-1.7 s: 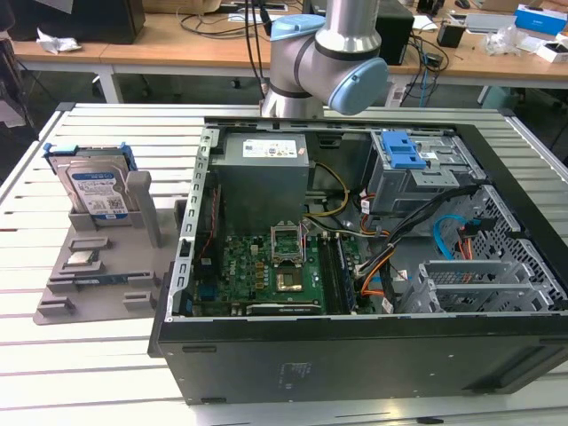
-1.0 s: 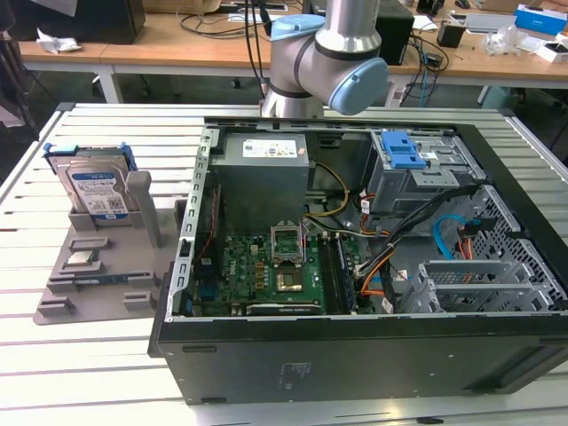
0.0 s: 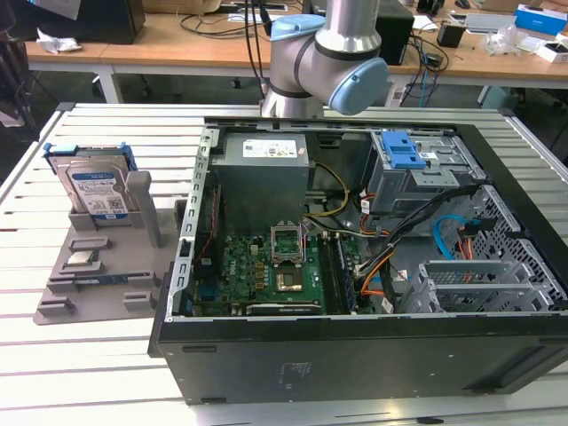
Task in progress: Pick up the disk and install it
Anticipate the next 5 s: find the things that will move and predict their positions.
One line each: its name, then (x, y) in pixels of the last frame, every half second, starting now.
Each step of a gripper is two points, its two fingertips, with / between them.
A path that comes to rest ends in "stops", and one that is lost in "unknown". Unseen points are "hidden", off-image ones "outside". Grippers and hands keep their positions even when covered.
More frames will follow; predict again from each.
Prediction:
gripper: (31, 139)/(31, 139) (31, 139)/(31, 139) (32, 139)/(32, 139) (32, 139)/(31, 141) (36, 132)/(26, 147) (37, 132)/(25, 148) (41, 130)/(29, 146) (48, 127)/(37, 143) (53, 125)/(43, 140) (56, 124)/(45, 139) (58, 123)/(48, 139)

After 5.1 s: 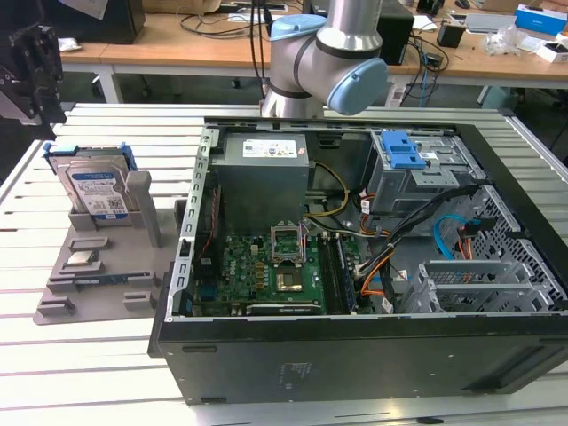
gripper: (59, 123)/(48, 138) (64, 128)/(54, 144) (69, 132)/(60, 147) (71, 130)/(62, 145) (72, 130)/(63, 145) (73, 131)/(64, 146) (74, 132)/(65, 147) (76, 137)/(67, 151) stops

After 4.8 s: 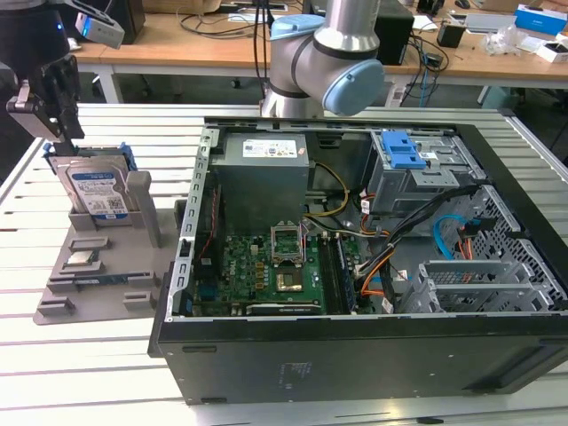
gripper: (77, 140)/(69, 154) (77, 140)/(69, 154) (77, 139)/(69, 154) (78, 136)/(67, 156) (78, 139)/(67, 159) (80, 142)/(70, 162) (82, 147)/(73, 168) (85, 153)/(76, 173) (88, 160)/(80, 181) (89, 161)/(82, 182) (91, 164)/(83, 185)

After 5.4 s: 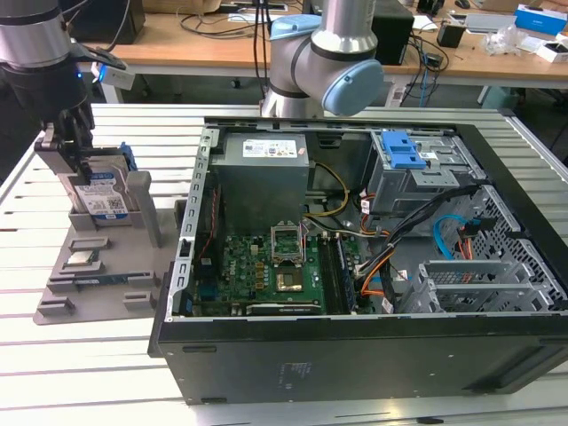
hard disk in blue caddy: (96, 185) (96, 185) (97, 183) (98, 182) (97, 181) (97, 180) (96, 178) (95, 174) (94, 170) stops
gripper: (91, 164)/(84, 185) (91, 165)/(84, 184) (90, 169)/(86, 181) (90, 169)/(86, 181) (90, 169)/(86, 181) (89, 167)/(85, 179) (88, 164)/(84, 176) (87, 160)/(82, 172) (85, 156)/(81, 168) stops

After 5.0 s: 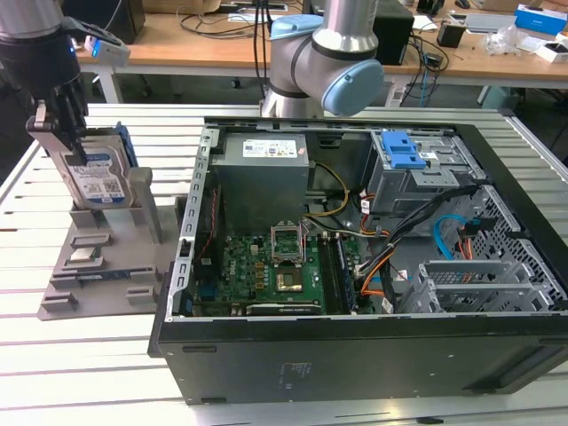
hard disk in blue caddy: (93, 167) (92, 164) (92, 162) (91, 160) (89, 157) (88, 153) (87, 150) (87, 148) (86, 145) (85, 142) (84, 140)
gripper: (84, 152)/(79, 164) (83, 149)/(79, 161) (83, 147)/(78, 159) (81, 144)/(77, 155) (81, 140)/(76, 152) (80, 137)/(75, 149) (79, 134)/(74, 146) (78, 130)/(72, 142) (77, 127)/(71, 139) (75, 124)/(70, 136) (74, 121)/(69, 133)

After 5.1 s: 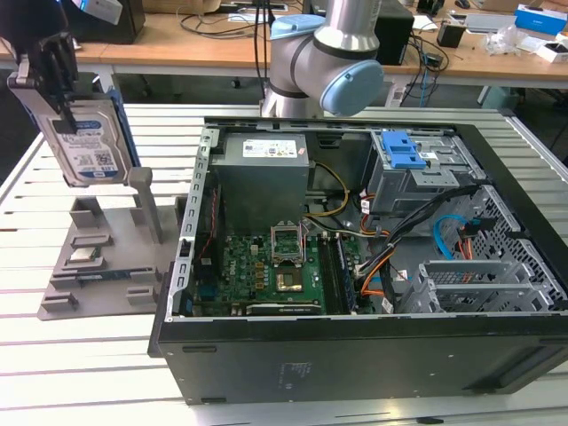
hard disk in blue caddy: (84, 139) (83, 136) (82, 133) (81, 130) (80, 127) (79, 124) (78, 120) (77, 116) (75, 113) (74, 109) (73, 105)
gripper: (74, 120)/(69, 131) (73, 117)/(67, 128) (72, 114)/(66, 125) (71, 111)/(65, 122) (70, 108)/(64, 119) (69, 104)/(63, 115) (67, 100)/(61, 112) (66, 96)/(60, 108) (65, 93)/(59, 104) (63, 88)/(57, 99) (61, 84)/(55, 95)

